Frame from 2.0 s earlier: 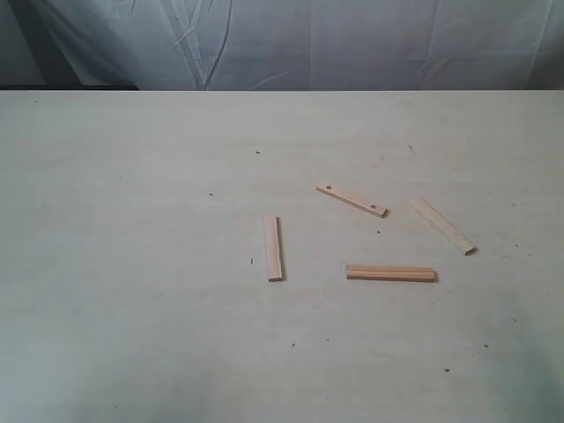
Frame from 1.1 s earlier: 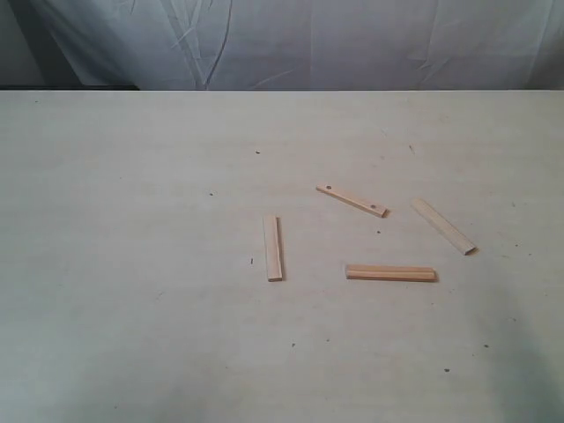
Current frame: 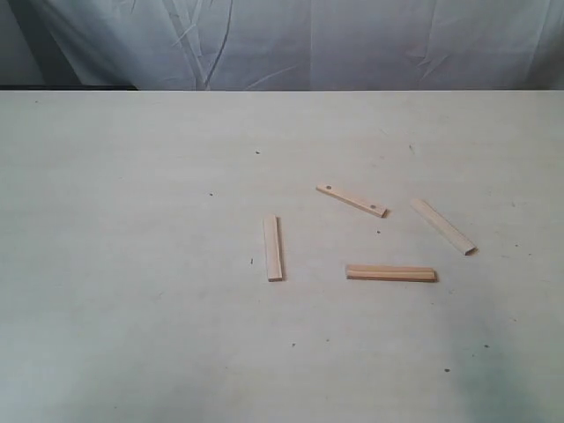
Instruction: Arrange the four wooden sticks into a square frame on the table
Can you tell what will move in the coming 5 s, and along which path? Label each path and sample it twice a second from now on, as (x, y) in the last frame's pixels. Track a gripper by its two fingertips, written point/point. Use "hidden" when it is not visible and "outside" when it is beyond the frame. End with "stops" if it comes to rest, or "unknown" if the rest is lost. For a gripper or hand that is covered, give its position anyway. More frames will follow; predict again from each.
wooden stick with two dark dots: (352, 201) (352, 201) (351, 201) (350, 202) (334, 199) stops
flat pale wooden stick: (273, 249) (273, 249) (273, 249) (273, 249) (273, 249) (273, 249) (273, 249) (273, 249) (280, 243) (316, 204) (307, 213)
robot's right gripper: outside (416, 202)/(416, 202) (326, 192)/(347, 177) (340, 208)/(347, 198) (326, 208)/(326, 196) (319, 196)/(321, 172) (267, 180)/(295, 177) (241, 247)/(283, 237) (262, 258)/(279, 254) (303, 210)/(319, 210) (294, 219)/(312, 220)

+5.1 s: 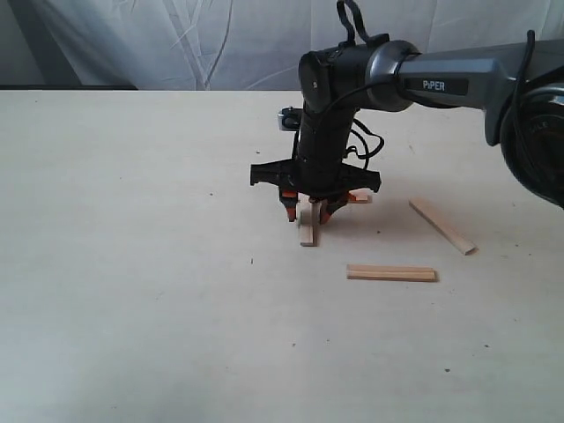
flat pale wooden stick: (306, 215) (306, 215) (306, 215) (306, 215) (306, 215) (306, 215) (299, 205) (300, 211) stops
flat grained wooden stick: (443, 226) (443, 226) (443, 226) (439, 219) (404, 216) (352, 219) (354, 214) stops
robot's right gripper: (288, 219)/(320, 220) (346, 203)/(387, 198) (412, 230)/(449, 219) (427, 231)/(442, 226) (353, 193)/(369, 195) (341, 213)/(356, 215) (344, 209)/(360, 210) (358, 180)/(390, 179) (427, 203)/(428, 203) (415, 204)/(415, 204) (393, 218)/(394, 216)

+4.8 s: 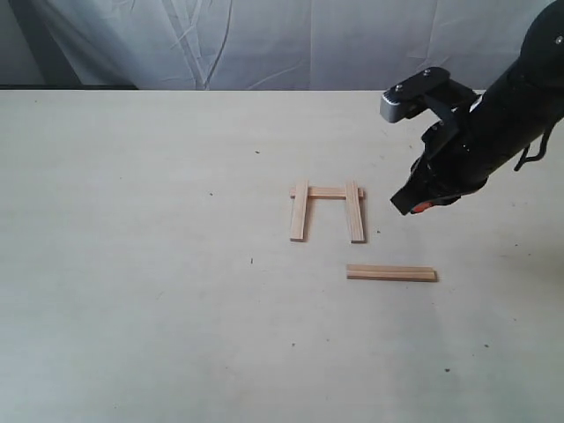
flat pale wooden stick: (300, 211) (300, 211) (300, 211) (300, 211) (300, 211) (300, 211) (309, 210) stops
thick grooved wooden stick: (391, 273) (391, 273) (391, 273) (390, 274) (345, 225) (332, 221) (330, 228) stops
robot's left gripper: outside outside (171, 177)/(171, 177) (195, 153)/(195, 153) (228, 148)/(228, 148) (265, 200)/(265, 200) (269, 204)/(270, 204) (269, 205)/(270, 205) (259, 194)/(260, 194) (270, 176)/(270, 176) (298, 133)/(298, 133)
robot's right gripper: (406, 206)/(407, 205) (372, 252)/(381, 226) (384, 289)/(385, 261) (385, 287)/(383, 272) (328, 220)/(328, 206) (324, 230)/(324, 216) (322, 238)/(322, 225) (320, 245)/(321, 220) (314, 213)/(321, 192) (346, 216)/(347, 216) (360, 225)/(360, 225)

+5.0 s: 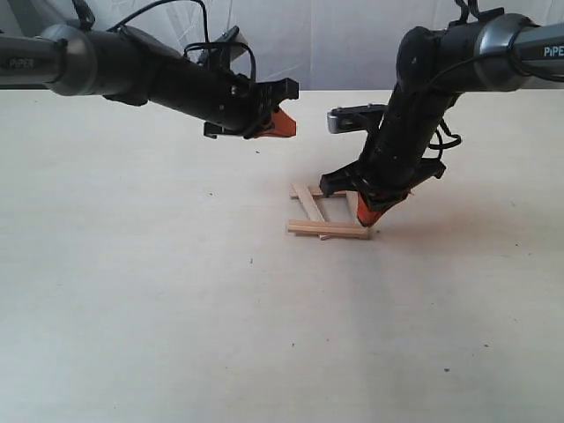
wooden stick with two dark dots: (328, 191) (328, 192) (328, 193) (327, 193) (325, 192) (316, 190) stops
flat pale wooden stick: (312, 210) (312, 210) (313, 211) (312, 211) (309, 210) (299, 208) (298, 211) stops
flat grained wooden stick: (358, 210) (358, 210) (358, 210) (357, 210) (354, 211) (346, 208) (342, 208) stops
robot's left gripper: (298, 133)/(298, 133) (246, 194)/(246, 194) (266, 238)/(266, 238) (285, 229)/(285, 229) (291, 240)/(291, 240) (292, 241)/(292, 241) (281, 199)/(281, 199) (312, 204)/(312, 204) (310, 212)/(311, 212) (311, 213)/(311, 212) (306, 216)/(306, 216)
robot's right gripper: (360, 225)/(360, 225) (334, 206)/(334, 206) (326, 213)/(326, 213) (321, 215)/(321, 215) (318, 214)/(318, 214) (306, 211)/(306, 211) (338, 191)/(338, 191) (345, 222)/(345, 222) (344, 222)/(344, 222) (347, 225)/(347, 225) (345, 235)/(345, 235)

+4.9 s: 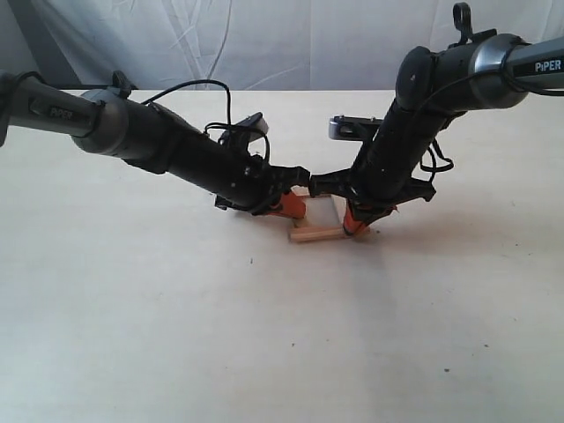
robot's left gripper: (308, 215)/(309, 215) (296, 217)/(296, 217) (297, 197)/(297, 197) (186, 131)/(186, 131) outside outside outside outside outside outside outside
robot's right gripper: (345, 235)/(345, 235) (344, 234)/(344, 234) (341, 229)/(341, 229) (382, 169)/(382, 169) outside outside outside outside stops

